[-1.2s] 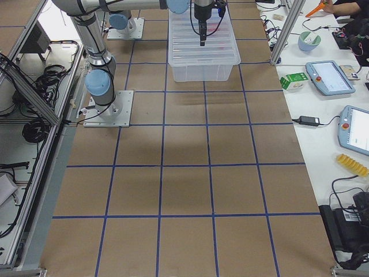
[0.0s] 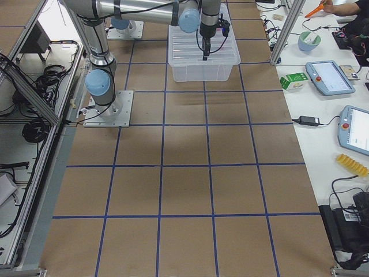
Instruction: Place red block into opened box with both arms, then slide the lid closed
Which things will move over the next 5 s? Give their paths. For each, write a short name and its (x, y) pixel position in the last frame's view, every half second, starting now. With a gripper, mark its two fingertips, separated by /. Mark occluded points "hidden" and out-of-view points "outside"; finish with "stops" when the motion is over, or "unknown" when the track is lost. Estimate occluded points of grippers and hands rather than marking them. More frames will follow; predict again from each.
clear ribbed plastic lid: (202, 33) (203, 34) (203, 35) (203, 42) (203, 55) (204, 58) stops
black robot gripper: (205, 61)/(205, 58) (204, 67)/(204, 64) (204, 74)/(204, 71) (205, 84)/(205, 81) (206, 97)/(206, 94) (207, 97)/(207, 94) (207, 95)/(207, 92) (206, 88)/(206, 85) (204, 73)/(204, 70) (201, 57)/(201, 55) (199, 48)/(199, 46)

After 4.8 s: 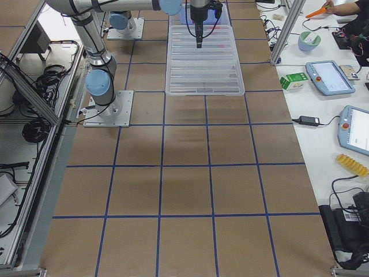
clear ribbed plastic lid: (204, 60) (204, 60) (204, 60) (204, 60) (204, 60) (204, 60) (204, 59) (204, 56) (205, 54) (204, 44) (203, 36)
black robot gripper: (199, 48)/(199, 46) (199, 49)/(199, 47) (199, 50)/(199, 47) (199, 50)/(199, 47) (197, 70)/(197, 67) (195, 91)/(195, 88) (195, 102)/(195, 99) (195, 103)/(195, 100) (195, 104)/(195, 101) (198, 93)/(198, 90) (199, 84)/(199, 81)

